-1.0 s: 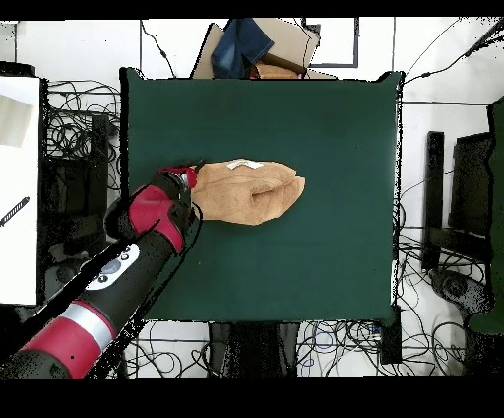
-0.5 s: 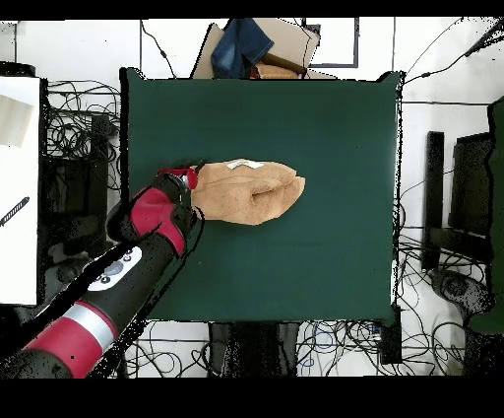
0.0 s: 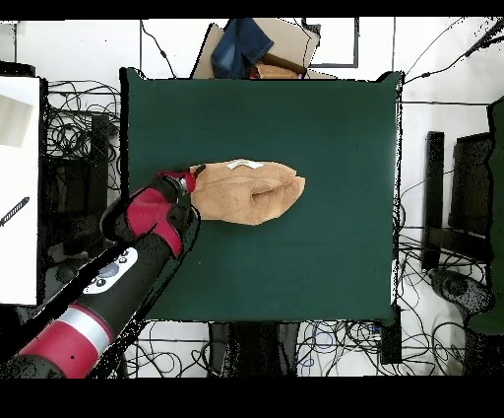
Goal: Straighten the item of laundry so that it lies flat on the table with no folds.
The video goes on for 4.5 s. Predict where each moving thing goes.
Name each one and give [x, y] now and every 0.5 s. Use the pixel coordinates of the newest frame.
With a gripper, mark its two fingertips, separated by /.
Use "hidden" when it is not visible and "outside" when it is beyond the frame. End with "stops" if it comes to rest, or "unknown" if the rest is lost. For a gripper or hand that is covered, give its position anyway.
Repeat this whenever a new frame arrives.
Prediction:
gripper: [187, 165]/[199, 164] [188, 171]/[200, 171] [194, 171]/[194, 171] [194, 171]/[194, 171] [193, 173]/[193, 173] [186, 178]/[186, 178] [178, 179]/[178, 179] [171, 176]/[171, 176] [174, 176]/[174, 176] [193, 173]/[193, 173]

